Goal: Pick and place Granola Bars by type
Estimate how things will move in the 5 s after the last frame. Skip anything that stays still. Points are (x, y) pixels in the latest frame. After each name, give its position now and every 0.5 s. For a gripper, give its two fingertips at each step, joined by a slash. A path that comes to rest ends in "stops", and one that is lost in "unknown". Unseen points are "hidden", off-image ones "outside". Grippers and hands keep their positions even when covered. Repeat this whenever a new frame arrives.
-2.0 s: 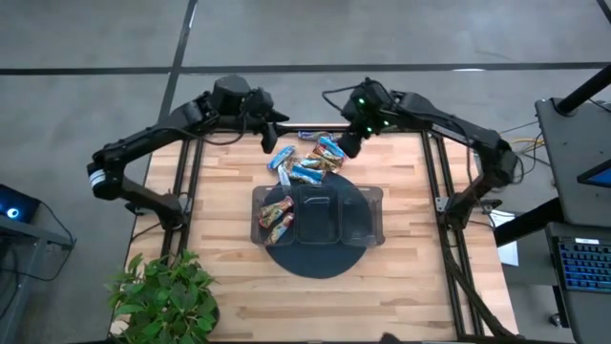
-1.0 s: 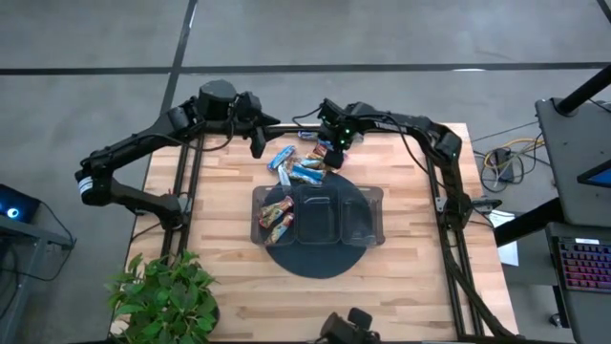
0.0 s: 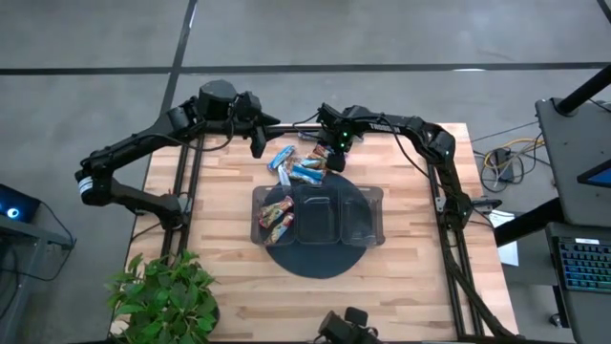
red and brown granola bar: (327, 155) (327, 155) (328, 155) (328, 155) (323, 140) (306, 144) (303, 155) (299, 153) (297, 152) (296, 151) (298, 160)
robot's left gripper: (279, 123)/(283, 131) (279, 122)/(283, 131) (279, 122)/(283, 131) (279, 122)/(283, 131) (279, 122)/(283, 131) (274, 119)/(277, 129) (278, 134)/(278, 143) (283, 140)/(282, 148) (290, 147)/(290, 154) (294, 149)/(293, 153) (293, 152)/(293, 153)
robot's right gripper: (331, 163)/(334, 154) (334, 165)/(335, 157) (332, 164)/(333, 160) (333, 162)/(334, 160) (328, 148)/(328, 147) (317, 153)/(317, 151) (319, 165)/(318, 162) (315, 165)/(314, 162) (311, 163)/(310, 161) stops

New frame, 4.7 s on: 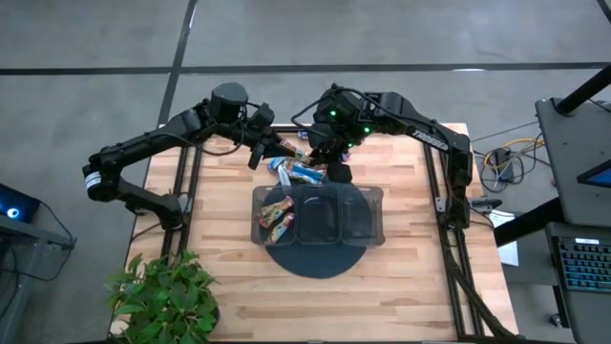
red and brown granola bar: (296, 151) (300, 167) (304, 182) (285, 205) (269, 213) (263, 221) stops
robot's left gripper: (294, 152)/(293, 153) (293, 152)/(293, 153) (298, 165)/(298, 166) (274, 198)/(274, 199) (263, 206)/(263, 207) (265, 204)/(266, 209) (278, 190)/(278, 196) (290, 160)/(288, 168) (291, 152)/(289, 161) (275, 133)/(276, 143) (258, 150)/(258, 150)
robot's right gripper: (310, 163)/(310, 161) (312, 163)/(310, 154) (320, 149)/(319, 132) (322, 147)/(322, 131) (322, 147)/(322, 131) (322, 147)/(322, 131) (330, 139)/(334, 125) (339, 131)/(344, 120) (337, 154)/(341, 144) (335, 149)/(339, 140) (335, 149)/(339, 140)

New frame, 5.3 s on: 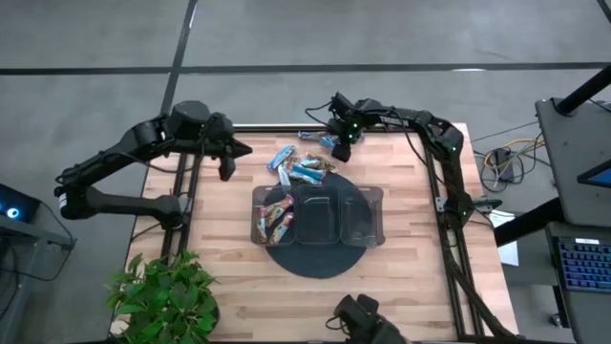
blue and brown granola bar: (334, 147) (326, 144) (318, 141) (301, 153) (276, 184) (270, 193) (269, 196) (271, 203) (274, 222) stops
robot's left gripper: (251, 150)/(251, 150) (247, 147)/(247, 147) (243, 146)/(243, 146) (239, 147)/(239, 147) (236, 147)/(236, 147) (226, 148)/(226, 148) (214, 175)/(214, 175) (212, 176)/(212, 176) (214, 174)/(214, 174) (225, 156)/(225, 156) (239, 145)/(239, 145)
robot's right gripper: (336, 153)/(339, 145) (337, 156)/(340, 149) (331, 154)/(332, 153) (304, 156)/(304, 155) (283, 191)/(283, 190) (276, 200)/(277, 198) (273, 202)/(274, 200) (276, 208)/(277, 204) (274, 207)/(276, 200) (282, 175)/(283, 168) (287, 153)/(287, 153)

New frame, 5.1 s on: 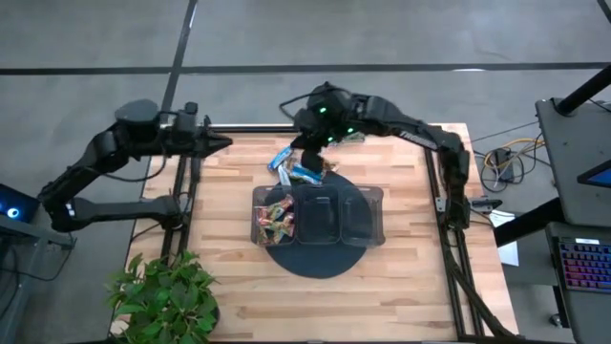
robot's left gripper: (244, 142)/(244, 142) (264, 130)/(264, 135) (274, 111)/(281, 124) (287, 125)/(294, 137) (280, 131)/(288, 141) (273, 145)/(282, 154) (275, 151)/(283, 160) (276, 154)/(284, 162) (278, 157)/(282, 161) (278, 159)/(280, 161) (289, 150)/(291, 152)
robot's right gripper: (292, 146)/(292, 146) (333, 123)/(333, 123) (342, 124)/(342, 124) (343, 134)/(343, 134) stops

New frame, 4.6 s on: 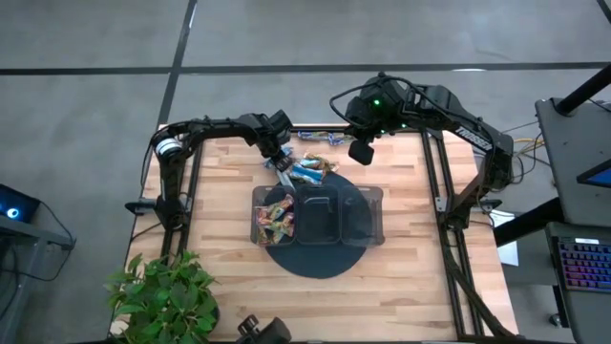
light blue granola bar: (278, 156) (292, 165) (305, 175) (322, 203) (321, 208) (319, 213) stops
robot's left gripper: (277, 158)/(279, 160) (294, 151)/(295, 153) (312, 178)/(313, 180) (317, 208)/(318, 211) (317, 205)/(318, 210) (319, 201)/(320, 206) (310, 173)/(310, 173) (286, 144)/(286, 144) (285, 149)/(285, 149) (283, 144)/(283, 144) (282, 144)/(282, 144)
robot's right gripper: (345, 132)/(345, 132) (344, 131)/(344, 131) (344, 131)/(344, 131) (344, 131)/(344, 131) (344, 131)/(344, 131) (344, 131)/(344, 131) (347, 124)/(347, 123) (352, 113)/(352, 113) (352, 121)/(353, 117) (353, 127)/(358, 117) (343, 125)/(347, 115)

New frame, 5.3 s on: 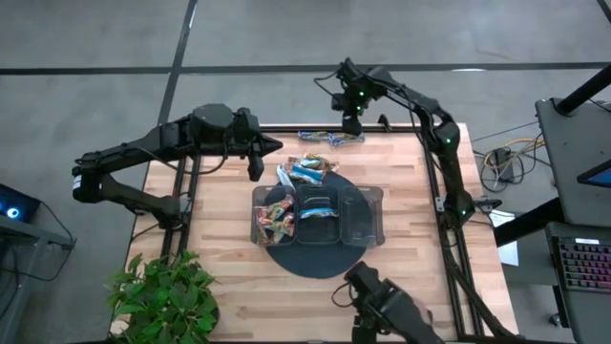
dark blue and silver granola bar: (347, 138) (347, 138) (347, 138) (347, 138) (347, 139) (346, 138) (341, 129) (322, 139) (315, 170) (313, 197) (314, 210)
robot's left gripper: (282, 145)/(282, 145) (279, 148)/(279, 148) (278, 147)/(278, 147) (278, 147)/(278, 147) (278, 147)/(278, 147) (278, 147)/(278, 147) (278, 147)/(278, 147) (271, 147)/(271, 147) (263, 147)/(263, 147) stops
robot's right gripper: (342, 129)/(343, 118) (340, 140)/(338, 129) (343, 145)/(341, 135) (343, 147)/(342, 137) (343, 146)/(342, 140) (343, 144)/(343, 142) (336, 132)/(336, 130) (318, 146)/(318, 144) (313, 175)/(312, 173) (311, 205)/(310, 203) (310, 215)/(310, 213)

